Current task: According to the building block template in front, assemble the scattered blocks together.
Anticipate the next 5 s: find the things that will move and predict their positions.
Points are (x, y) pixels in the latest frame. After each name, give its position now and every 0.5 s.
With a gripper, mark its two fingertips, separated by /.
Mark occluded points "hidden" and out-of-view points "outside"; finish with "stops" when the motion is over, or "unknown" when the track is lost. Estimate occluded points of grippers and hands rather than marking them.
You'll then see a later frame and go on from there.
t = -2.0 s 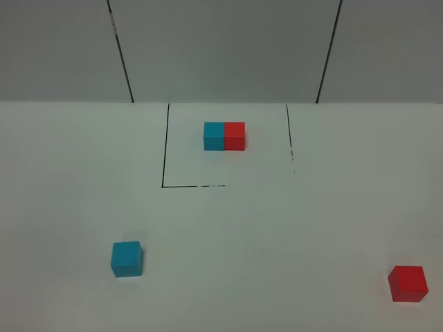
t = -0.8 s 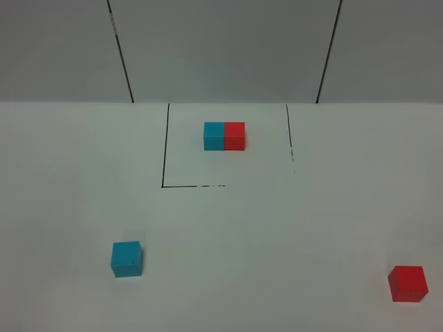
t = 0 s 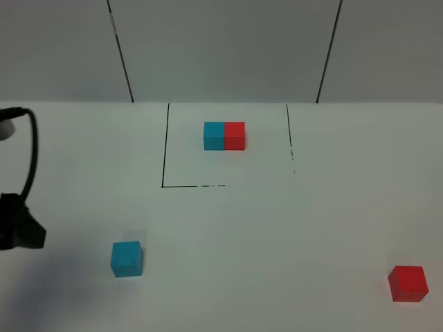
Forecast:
blue cube: (127, 259) (127, 259) (127, 259) (127, 259) (127, 259) (127, 259) (126, 259) (141, 247) (176, 221) (211, 218) (237, 233)
left gripper: (0, 239)/(8, 248) (76, 226)/(136, 238) (85, 251)/(147, 261) (88, 265)/(148, 272) (95, 261)/(154, 264) (97, 268)/(153, 271) (104, 274)/(147, 278) (127, 261)/(146, 270) (163, 229)/(161, 253) (202, 221)/(196, 250) (231, 233)/(228, 262)

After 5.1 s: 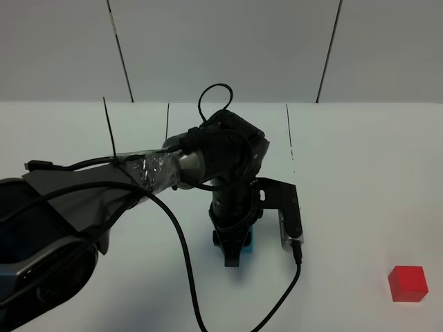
left gripper: (234, 237)/(232, 265) (237, 243)/(236, 271) (235, 243)/(234, 272) (237, 230)/(236, 259) (239, 211)/(239, 239) outside outside outside outside outside outside

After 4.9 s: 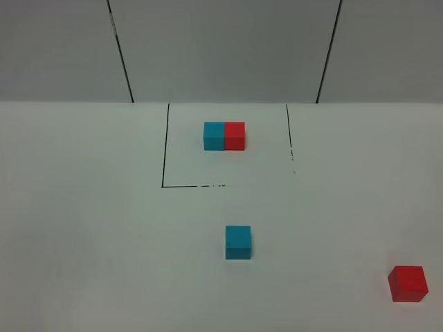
right gripper: outside outside outside outside outside outside outside (404, 278)/(442, 286) (389, 285)/(442, 293) (380, 290)/(442, 298) (388, 296)/(433, 302)

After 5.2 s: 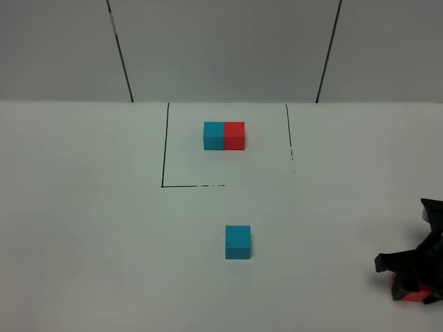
red cube: (411, 284) (380, 240) (325, 224) (286, 235) (274, 242) (269, 243) (265, 243) stops
right gripper: (396, 299)/(426, 303) (373, 267)/(388, 249) (328, 254)/(330, 226) (294, 264)/(292, 236) (283, 270)/(281, 243) (279, 271)/(278, 243) (275, 271)/(274, 243) (273, 271)/(272, 243) (273, 271)/(272, 243) (273, 271)/(272, 242) (264, 257)/(267, 225)

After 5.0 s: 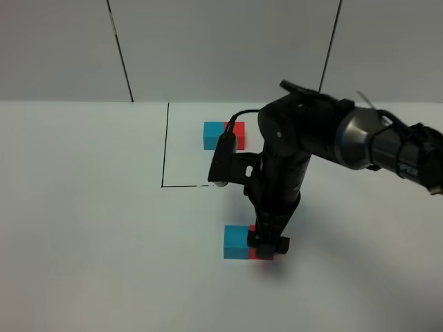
right gripper: (264, 257)/(267, 225) (316, 178)/(324, 155) outside outside outside outside outside outside outside outside outside

